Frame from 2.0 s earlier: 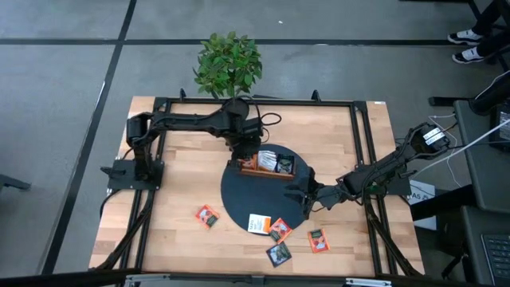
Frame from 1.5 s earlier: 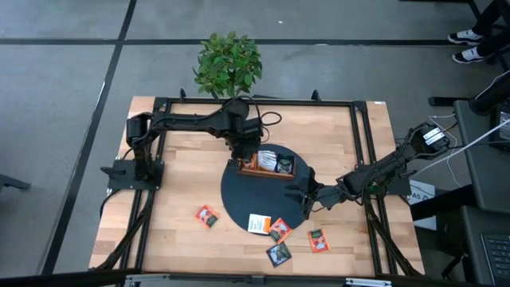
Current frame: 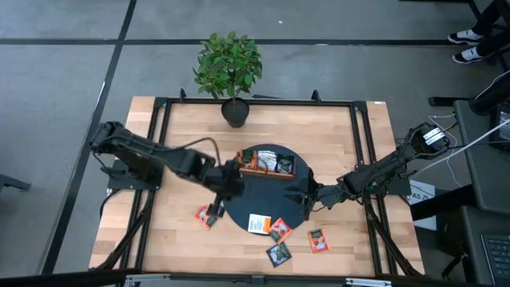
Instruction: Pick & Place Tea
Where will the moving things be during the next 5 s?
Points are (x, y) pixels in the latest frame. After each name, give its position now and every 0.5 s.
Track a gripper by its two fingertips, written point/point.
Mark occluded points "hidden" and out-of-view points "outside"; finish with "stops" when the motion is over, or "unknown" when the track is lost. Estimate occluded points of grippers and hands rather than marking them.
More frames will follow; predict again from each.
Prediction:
robot's left gripper: (239, 196)/(239, 196) (240, 221)/(240, 222) (242, 226)/(242, 226) (242, 229)/(242, 232) (243, 228)/(243, 232) (245, 224)/(245, 228) (245, 218)/(247, 223) (251, 219)/(255, 226) (250, 225)/(253, 229) (252, 227)/(252, 227) (251, 231)/(251, 231)
robot's right gripper: (283, 196)/(284, 190) (278, 212)/(278, 211) (269, 229)/(270, 229) (269, 230)/(269, 230) (269, 228)/(269, 228) (271, 226)/(271, 226) (271, 227)/(271, 226) (271, 227)/(271, 227) (271, 226)/(271, 226) (270, 226)/(270, 226) (266, 231)/(267, 226)

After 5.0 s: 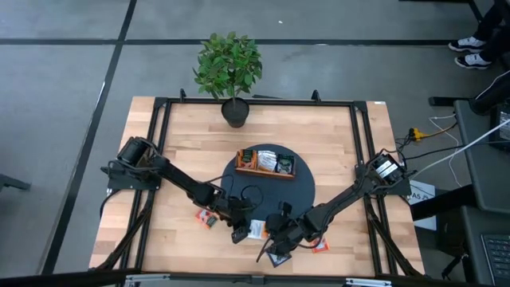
white tea packet: (257, 229) (248, 218) (243, 199) (249, 182) hidden hidden hidden hidden hidden hidden (266, 161)
robot's left gripper: (251, 231)/(251, 231) (240, 220)/(240, 220) (232, 199)/(232, 199) (239, 179)/(239, 179) (248, 172)/(248, 172) (257, 162)/(257, 162) (255, 157)/(255, 157) (254, 159)/(254, 159) (256, 159)/(255, 159) (258, 148)/(255, 152) (253, 153)/(252, 153)
robot's right gripper: (266, 231)/(267, 226) (272, 232)/(272, 231) (272, 228)/(272, 228) (279, 219)/(279, 218) (279, 215)/(279, 215) stops

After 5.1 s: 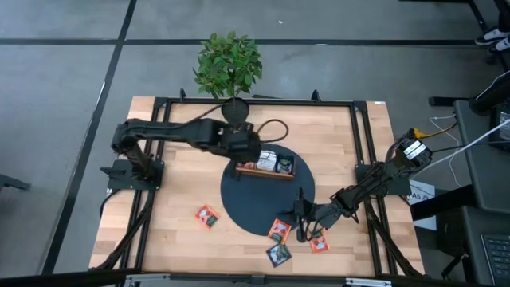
orange tea packet: (279, 231) (279, 232) (278, 233) (278, 232) (277, 232) (276, 229) (272, 225) (268, 220) (267, 218) stops
robot's left gripper: (250, 154)/(250, 154) (234, 187)/(234, 187) (221, 206)/(221, 206) (236, 217)/(235, 217) (246, 223)/(245, 223) (248, 222)/(248, 223) (251, 215)/(251, 216) (252, 214)/(252, 215) (252, 213)/(250, 219) (256, 217)/(252, 223) (260, 216)/(256, 221)
robot's right gripper: (276, 215)/(276, 215) (273, 221)/(273, 220) (270, 223)/(270, 222) (285, 227)/(285, 227) (284, 226)/(284, 226) (282, 227)/(282, 227) (279, 222)/(279, 222) (274, 218)/(275, 217) (274, 215)/(274, 215) stops

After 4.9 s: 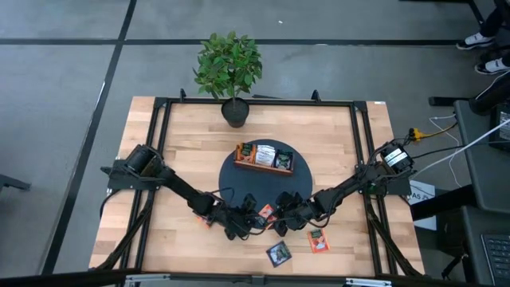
orange tea packet: (267, 216) (267, 215) (267, 214) (265, 217) (264, 219) (262, 222) (251, 222) (240, 227) (239, 228) (241, 223) (244, 219)
robot's left gripper: (259, 216)/(256, 222) (262, 213)/(257, 219) (262, 212)/(259, 217) (260, 217)/(259, 218) (260, 218)/(260, 218) (258, 223)/(258, 223) (245, 222)/(245, 222) (233, 226)/(233, 226) (232, 227)/(232, 227) (236, 220)/(236, 220) (237, 218)/(237, 218)
robot's right gripper: (273, 213)/(273, 213) (273, 213)/(273, 213) (273, 213)/(273, 213) (273, 213)/(273, 213) (273, 214)/(273, 213) (270, 218)/(270, 215) (266, 215)/(266, 213) (258, 212)/(258, 210) (254, 215)/(251, 203) (251, 216)/(246, 202) (247, 211)/(242, 198)

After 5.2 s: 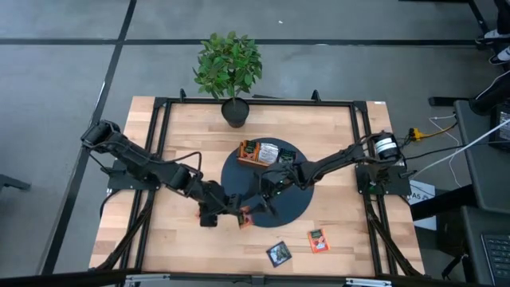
orange tea packet: (245, 218) (247, 214) (247, 212) (247, 209) (246, 206) (248, 193) (249, 186) (250, 178) (251, 173) stops
robot's left gripper: (238, 215)/(238, 215) (239, 210)/(239, 210) (240, 208)/(240, 208) (249, 209)/(248, 209) (242, 211)/(241, 211) (230, 199)/(230, 199) (232, 189)/(232, 189) (238, 175)/(237, 180) (243, 170)/(242, 180) (243, 166)/(243, 174) (245, 170)/(245, 174)
robot's right gripper: (246, 214)/(241, 202) (245, 216)/(240, 206) (244, 211)/(242, 208) (243, 209)/(243, 209) (242, 204)/(242, 204) (245, 190)/(245, 190) (248, 182)/(248, 182) (251, 175)/(251, 175) stops

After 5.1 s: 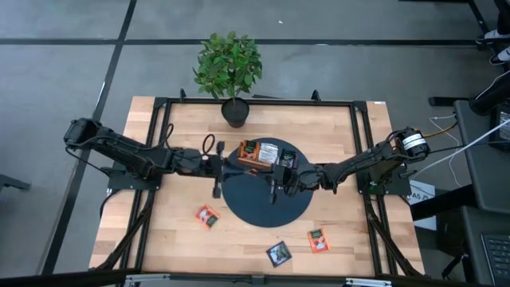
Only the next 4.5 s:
orange tea packet: (251, 172) (248, 172) (245, 166) (242, 149) (243, 146) (245, 146) (245, 147) stops
robot's left gripper: (245, 171)/(245, 173) (244, 174)/(244, 174) (237, 165)/(237, 165) (236, 150)/(236, 150) (241, 151)/(241, 151) (241, 150)/(241, 150) (241, 150)/(241, 150) (244, 147)/(243, 151) (249, 140)/(249, 144) (245, 158)/(245, 158)
robot's right gripper: (251, 171)/(251, 171) (251, 173)/(252, 169) (257, 177)/(260, 163) (262, 176)/(262, 175) (262, 180)/(262, 180) stops

